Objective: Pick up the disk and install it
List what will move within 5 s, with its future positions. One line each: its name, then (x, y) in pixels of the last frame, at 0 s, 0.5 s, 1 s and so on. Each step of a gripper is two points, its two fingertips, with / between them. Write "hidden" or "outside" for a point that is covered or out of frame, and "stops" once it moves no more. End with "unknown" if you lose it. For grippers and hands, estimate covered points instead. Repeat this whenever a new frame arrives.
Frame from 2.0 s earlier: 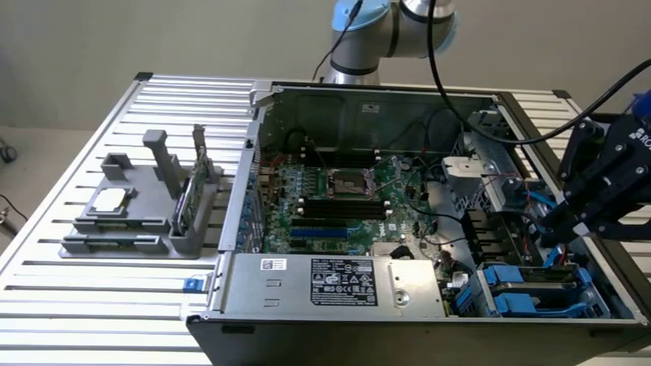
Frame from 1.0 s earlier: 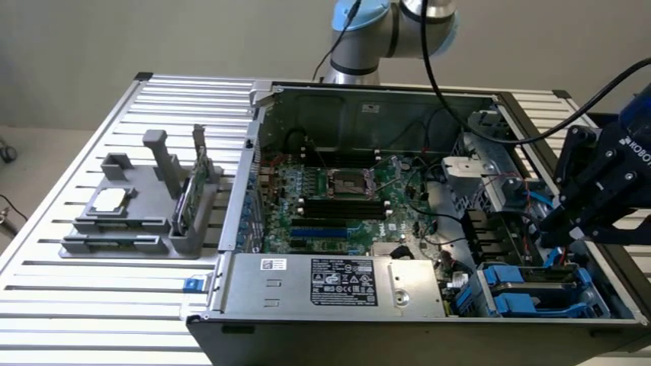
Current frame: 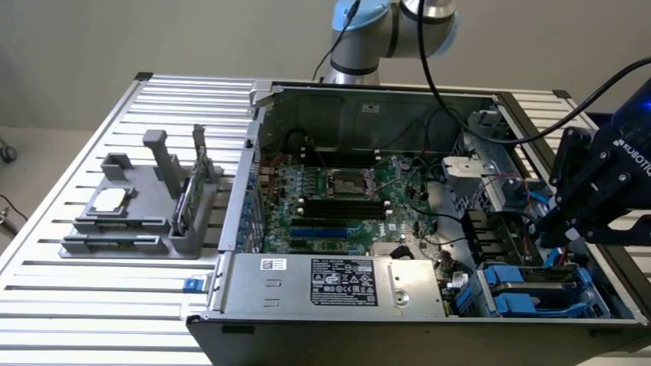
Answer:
black robot gripper: (533, 246)/(527, 234) (533, 247)/(527, 235) (533, 248)/(527, 236) (532, 248)/(526, 236) (531, 249)/(526, 237) (530, 249)/(525, 237) (530, 250)/(525, 237) (530, 251)/(525, 239) (530, 254)/(525, 242) (531, 258)/(525, 246) (531, 261)/(526, 249)

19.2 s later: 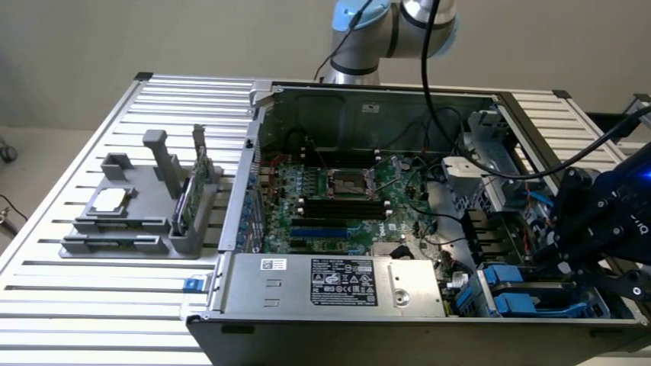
black robot gripper: (533, 273)/(528, 261) (532, 274)/(527, 262) (531, 274)/(526, 262) (530, 274)/(525, 262) (531, 275)/(526, 263) (532, 275)/(527, 263) (534, 276)/(529, 264) (535, 276)/(530, 264) (535, 273)/(530, 261) (525, 271)/(520, 259) (511, 267)/(506, 255)

